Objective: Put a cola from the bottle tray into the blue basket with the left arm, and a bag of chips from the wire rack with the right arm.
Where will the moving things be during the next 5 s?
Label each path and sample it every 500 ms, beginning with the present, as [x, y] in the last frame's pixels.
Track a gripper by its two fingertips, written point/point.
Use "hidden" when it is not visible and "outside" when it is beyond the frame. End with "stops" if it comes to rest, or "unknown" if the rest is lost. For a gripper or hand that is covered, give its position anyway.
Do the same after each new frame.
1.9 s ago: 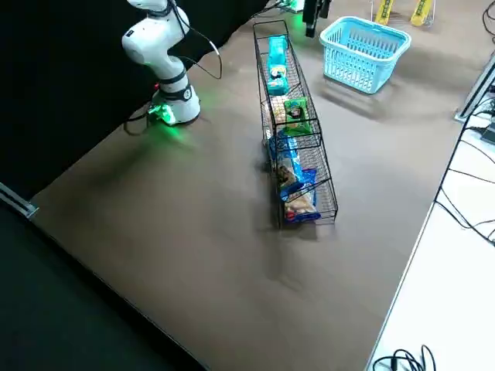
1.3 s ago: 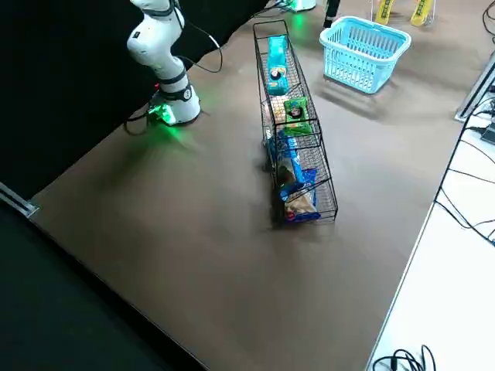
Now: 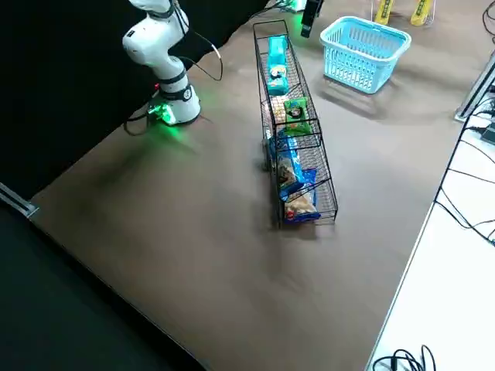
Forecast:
teal chip bag: [277, 79] [277, 79] [277, 79] [277, 79] [277, 78] [278, 78] [280, 74] [285, 66] [293, 51] [297, 40] [307, 22]
left gripper: [305, 36]/[305, 22] [294, 53]/[294, 37] [285, 67]/[285, 49] [276, 78]/[277, 60] [276, 77]/[277, 63] [275, 75]/[276, 67] [277, 69]/[277, 62] [280, 60]/[281, 53] [288, 44]/[289, 38] [293, 34]/[294, 27] [305, 16]/[305, 10]

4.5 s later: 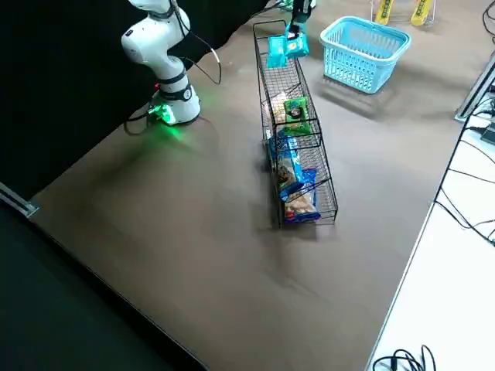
teal chip bag: [296, 41] [307, 24] [318, 18] [330, 15] [341, 13] [345, 14] [350, 16] [355, 19] [362, 38] [368, 56] [370, 63]
red cola bottle: hidden [358, 5] [355, 17] [352, 32] [348, 46] stops
left gripper: [292, 35]/[293, 29] [304, 17]/[305, 11] [316, 12]/[317, 6] [327, 9]/[329, 4] [338, 7]/[340, 2] [342, 11]/[344, 4] [348, 13]/[350, 7] [354, 15]/[355, 9] [361, 24]/[361, 17] [369, 32]/[367, 24] [364, 30]/[363, 22]

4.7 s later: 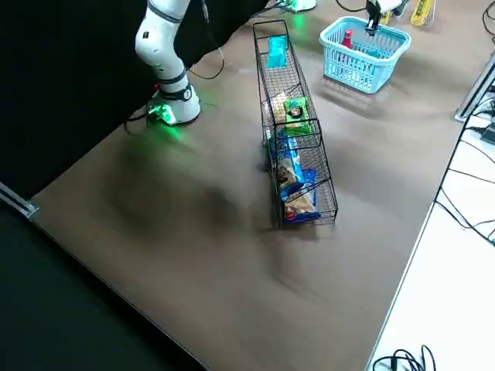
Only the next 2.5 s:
left gripper: [371, 35]/[369, 27] [361, 28]/[360, 19] [350, 21]/[350, 12] [335, 21]/[335, 10] [316, 25]/[315, 12] [306, 28]/[305, 13]

